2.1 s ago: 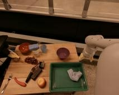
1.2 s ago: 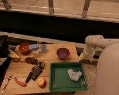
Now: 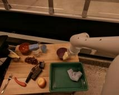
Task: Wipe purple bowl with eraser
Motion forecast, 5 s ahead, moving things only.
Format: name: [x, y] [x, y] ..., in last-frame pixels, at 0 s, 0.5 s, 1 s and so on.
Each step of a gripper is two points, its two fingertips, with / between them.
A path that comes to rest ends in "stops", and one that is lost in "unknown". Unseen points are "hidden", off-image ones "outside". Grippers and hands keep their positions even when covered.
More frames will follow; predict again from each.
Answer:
robot's right gripper: [65, 58]/[76, 56] [55, 61]/[66, 57] [55, 61]/[66, 57] [47, 60]/[57, 55] [36, 64]/[46, 57] [35, 65]/[45, 58] [36, 67]/[47, 64] [34, 70]/[46, 68] [33, 72]/[44, 70] [32, 74]/[43, 71] [32, 75]/[43, 71]

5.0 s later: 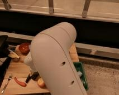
robot's right gripper: [32, 75]/[43, 71] [33, 75]/[44, 72] [36, 74]/[40, 73] [38, 73]/[38, 73] [38, 73]/[39, 73] [38, 73]/[38, 73] [39, 71]/[40, 71] [44, 63]/[48, 62] [39, 65]/[51, 64] [34, 74]/[47, 71] [33, 76]/[46, 73]

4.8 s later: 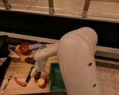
black eraser: [38, 73] [38, 73] [38, 73] [37, 73] [37, 73] [38, 69] [42, 62] [46, 55] [51, 50] [52, 51] [53, 52]
black-handled peeler: [31, 73] [31, 73] [31, 73] [30, 73] [30, 72] [31, 70] [33, 69] stops
small black clip: hidden hidden [40, 64] [40, 64] [40, 64] hidden hidden [42, 61] stops
robot's right gripper: [33, 76]/[46, 72] [31, 78]/[44, 74] [30, 79]/[42, 75] [33, 78]/[39, 76] [36, 76]/[37, 76] [37, 74]/[38, 74] [42, 66]/[43, 66] [47, 58]/[48, 58] [53, 53]/[54, 53] [53, 55]/[53, 55] [53, 56]/[53, 56]

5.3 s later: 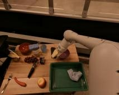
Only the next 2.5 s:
black eraser: [54, 53] [59, 54] [62, 54] [66, 54] [69, 51] [68, 49]
robot's right gripper: [56, 56]/[56, 56] [62, 57]/[63, 57] [63, 57]/[63, 57] [66, 58]/[67, 58] [72, 54]/[73, 54] [69, 53]/[70, 53]

